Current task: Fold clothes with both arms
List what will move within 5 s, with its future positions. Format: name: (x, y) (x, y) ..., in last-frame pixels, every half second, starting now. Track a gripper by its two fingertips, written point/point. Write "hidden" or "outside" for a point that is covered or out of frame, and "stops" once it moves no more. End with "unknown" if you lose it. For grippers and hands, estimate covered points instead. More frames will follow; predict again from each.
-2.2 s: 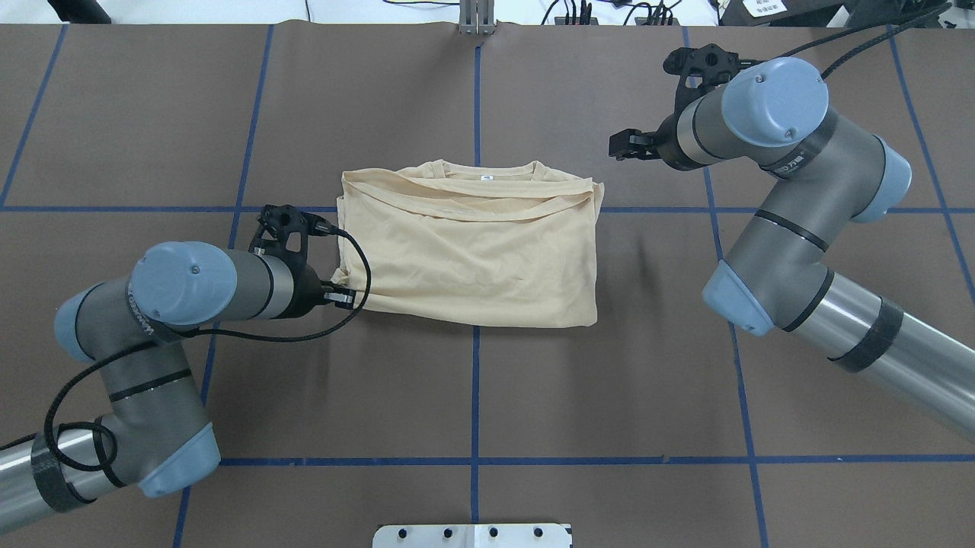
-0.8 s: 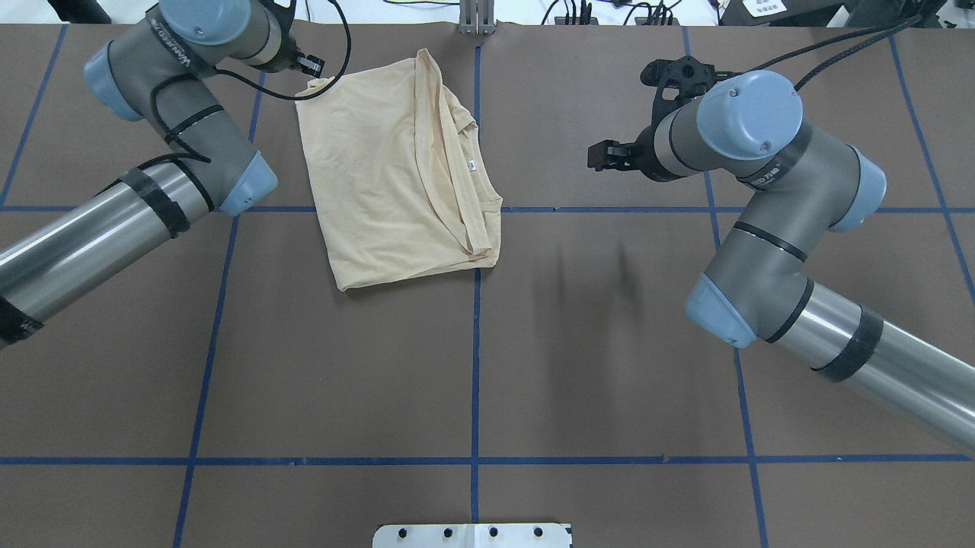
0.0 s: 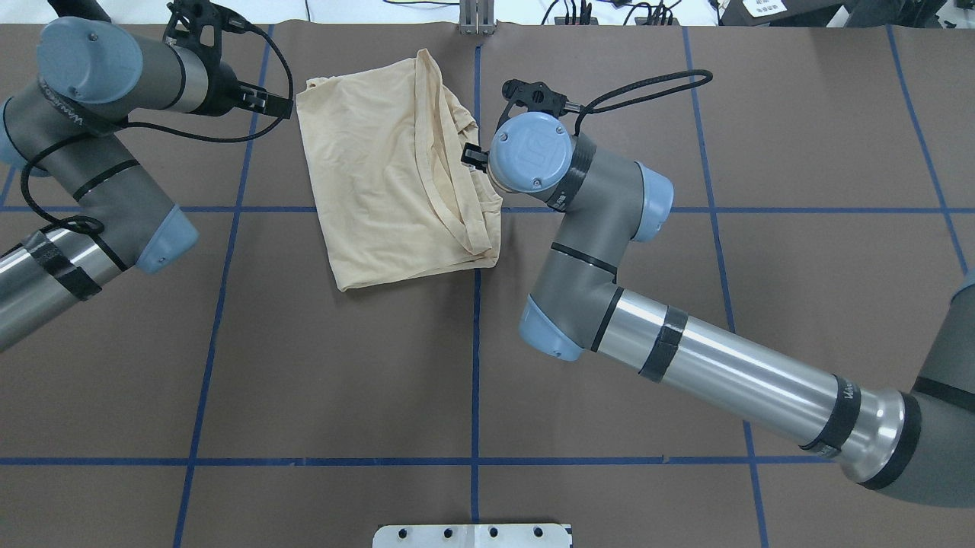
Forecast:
cream T-shirt: (396, 178) (396, 178) (396, 178) (396, 178) (419, 193) (469, 228) stops
robot's left gripper: (240, 90)/(290, 108) (249, 101)/(299, 117) (250, 103)/(300, 118) (250, 103)/(300, 119) (253, 106)/(303, 121) (257, 110)/(307, 125) stops
robot's right gripper: (482, 166)/(528, 180) (482, 194)/(511, 202) (488, 203)/(503, 207) (495, 212)/(496, 212) (524, 225)/(525, 225) (569, 276)/(571, 276) (562, 259)/(601, 264) (522, 217)/(584, 223) (493, 189)/(554, 191) (487, 207)/(548, 195) (488, 232)/(539, 213)

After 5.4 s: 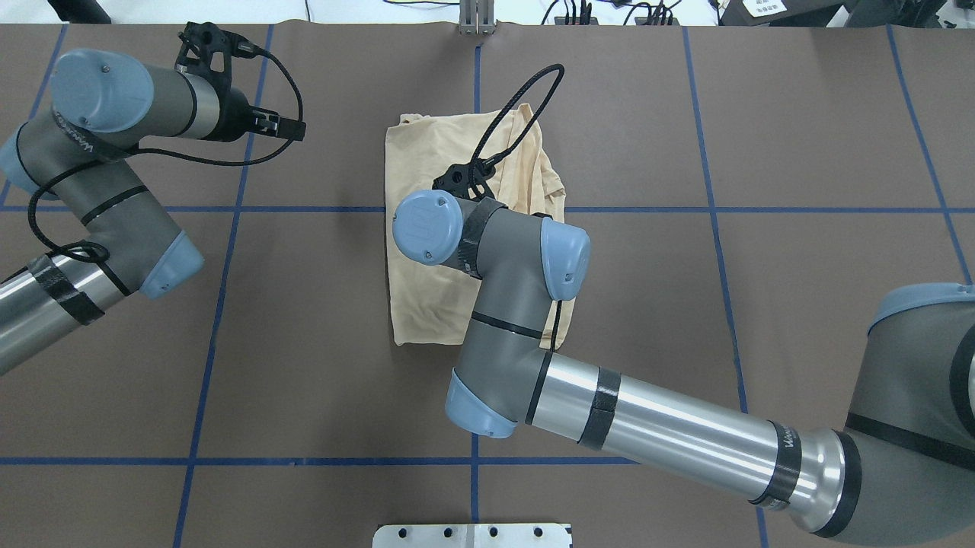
robot's right gripper: (493, 257)/(541, 237) (499, 269)/(544, 249) (515, 267)/(543, 252) (536, 263)/(543, 259) (530, 257)/(530, 257) (521, 270)/(535, 264) (502, 286)/(518, 279) (512, 287)/(519, 283) (532, 273)/(532, 273) (600, 284)/(600, 284) (594, 273)/(605, 269)

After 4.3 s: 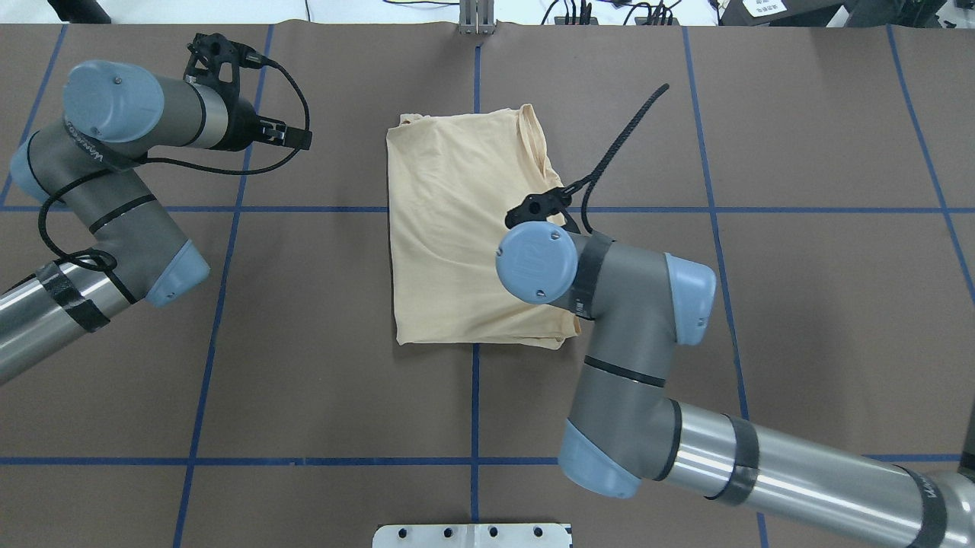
robot's left gripper: (260, 125)/(309, 139) (260, 125)/(309, 139) (272, 130)/(322, 140) (336, 221)/(385, 218) (364, 325)/(418, 319) (392, 339)/(426, 335) (395, 338)/(429, 335) (399, 338)/(432, 334) (411, 336)/(427, 334) (417, 331)/(419, 330) (416, 326)/(418, 325)
robot's right gripper: (581, 279)/(581, 279) (606, 286)/(607, 286) (550, 238)/(586, 229) (519, 225)/(578, 226) (545, 238)/(602, 241) (547, 239)/(604, 242) (549, 240)/(606, 243) (549, 241)/(606, 243) (549, 240)/(606, 243) (549, 247)/(606, 250) (542, 273)/(594, 290)

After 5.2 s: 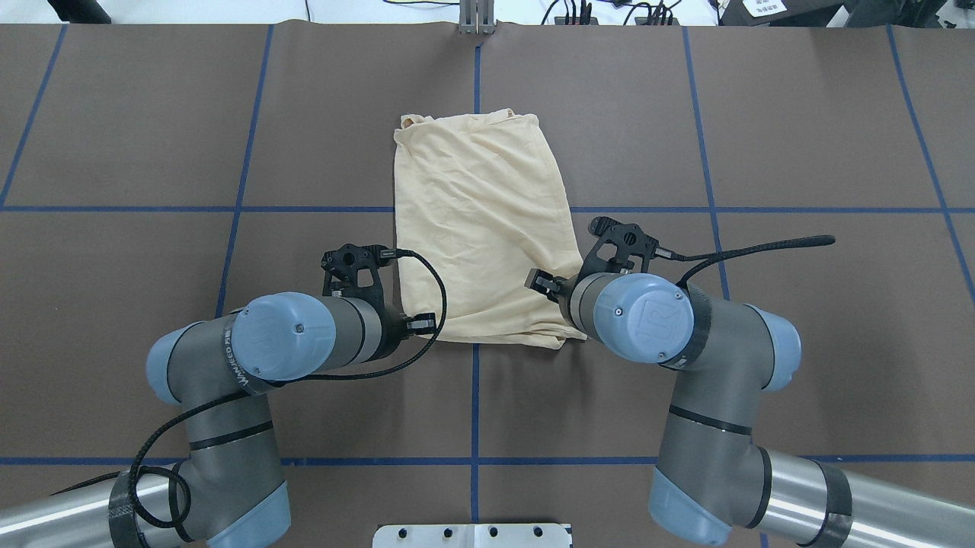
cream T-shirt: (487, 233) (487, 233) (487, 233) (487, 233) (487, 229) (485, 230) (485, 258) (486, 319) (483, 303) (477, 289) (472, 280)
robot's left gripper: (416, 325)/(418, 325) (416, 326)/(418, 326) (416, 326)/(418, 326) (416, 326)/(418, 325) (416, 326)/(419, 325) (418, 325)/(420, 325) (413, 338)/(415, 338) (396, 394)/(399, 394) (401, 312)/(404, 312) (389, 235)/(392, 235) (394, 206)/(404, 206)
robot's right gripper: (541, 284)/(588, 305) (541, 319)/(575, 342) (535, 331)/(567, 355) (539, 330)/(549, 337) (549, 319)/(561, 328) (550, 301)/(552, 302) (549, 332)/(551, 334) (561, 380)/(563, 381) (548, 269)/(550, 270) (540, 234)/(542, 235) (531, 221)/(536, 224)

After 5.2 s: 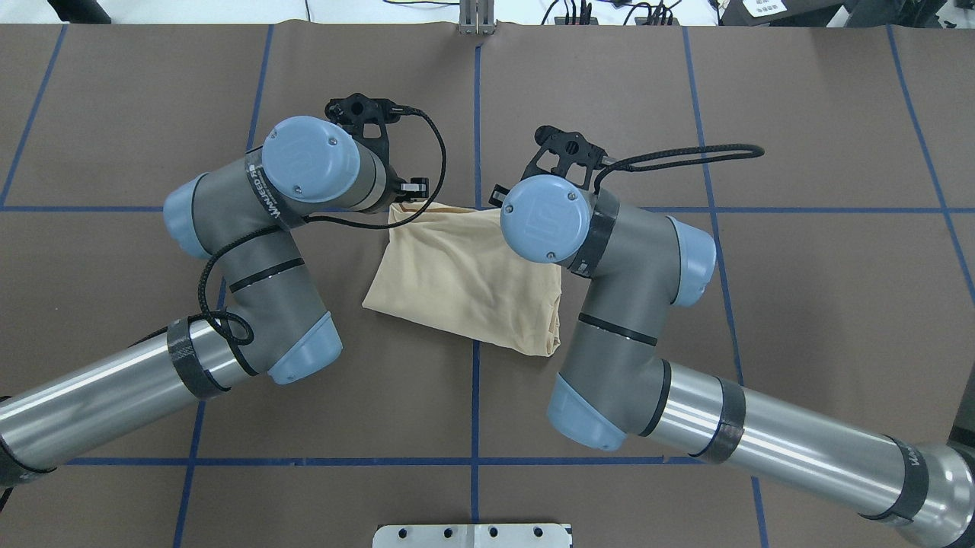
robot's left gripper: (381, 195)/(409, 195) (321, 160)/(377, 171) (179, 143)/(242, 172) outside/(5, 138) outside outside outside outside outside stops
robot's right gripper: (529, 209)/(545, 216) (551, 159)/(610, 173) (718, 133)/(786, 132) (959, 148)/outside outside outside outside outside stops

